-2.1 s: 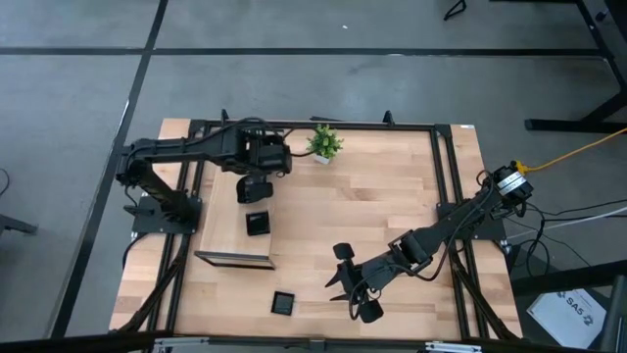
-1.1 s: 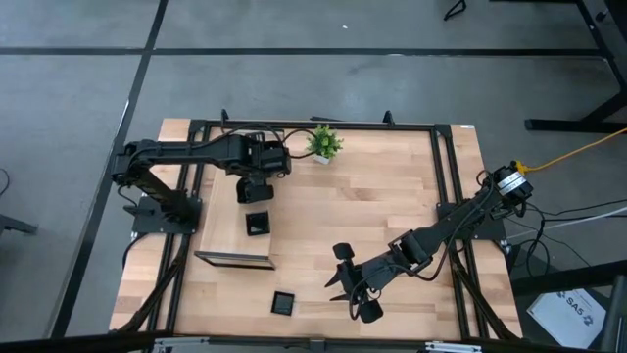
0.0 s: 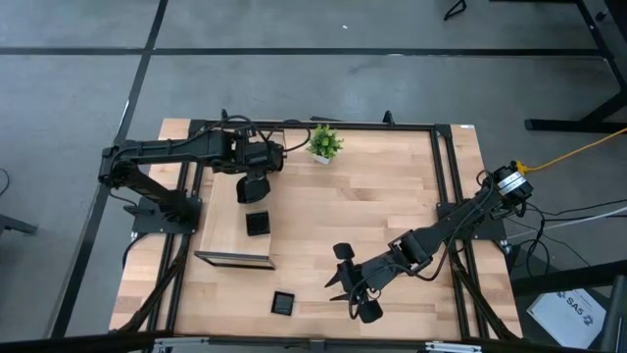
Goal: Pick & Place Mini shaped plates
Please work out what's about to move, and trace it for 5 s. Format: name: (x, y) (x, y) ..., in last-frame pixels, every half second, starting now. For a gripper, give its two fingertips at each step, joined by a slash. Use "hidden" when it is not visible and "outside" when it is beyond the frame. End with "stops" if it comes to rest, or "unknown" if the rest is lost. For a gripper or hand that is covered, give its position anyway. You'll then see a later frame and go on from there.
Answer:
robot's left gripper: (262, 156)/(264, 163) (263, 162)/(265, 170) (259, 182)/(260, 190) (249, 236)/(248, 245) (246, 277)/(243, 286) (248, 300)/(244, 310) (251, 303)/(248, 313) (257, 323)/(252, 332) (265, 322)/(261, 330) (276, 319)/(272, 327) (279, 301)/(275, 308)
robot's right gripper: (330, 299)/(326, 288) (330, 299)/(326, 288) (330, 299)/(326, 288) (330, 299)/(326, 288) (336, 296)/(332, 284) (369, 273)/(364, 262) (396, 245)/(391, 234) (400, 233)/(396, 223) (398, 229)/(395, 218) stops

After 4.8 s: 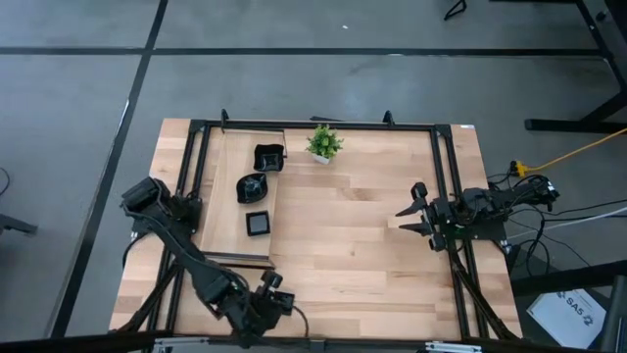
black square mini plate: (283, 303) (283, 303) (283, 304) (283, 306) (282, 308) (283, 304) (285, 306) (288, 316) (293, 309) (279, 257) (267, 239)
robot's left gripper: (279, 308)/(275, 315) (276, 305)/(273, 311) (278, 311)/(274, 317) (280, 314)/(277, 320) (281, 313)/(279, 320) (283, 308)/(282, 314) (282, 311)/(282, 311) (287, 323)/(287, 323) (287, 316)/(287, 316) (275, 265)/(275, 265) (263, 231)/(263, 231)

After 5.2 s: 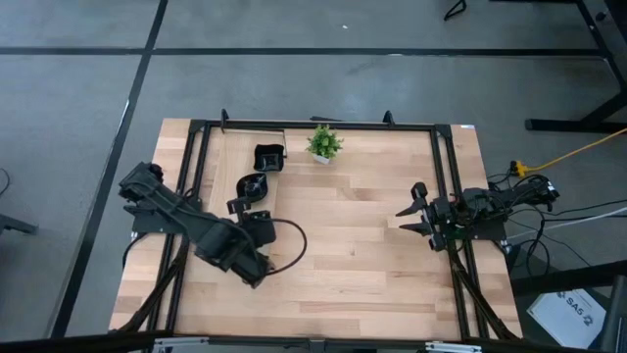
robot's left gripper: (260, 229)/(260, 229) (259, 230)/(259, 230) (259, 229)/(259, 229) (258, 229)/(258, 230) (258, 228)/(258, 235) (254, 208)/(255, 215) (235, 218)/(234, 224) (224, 203)/(222, 209) (226, 189)/(226, 196) (238, 178)/(238, 184) (240, 162)/(242, 167)

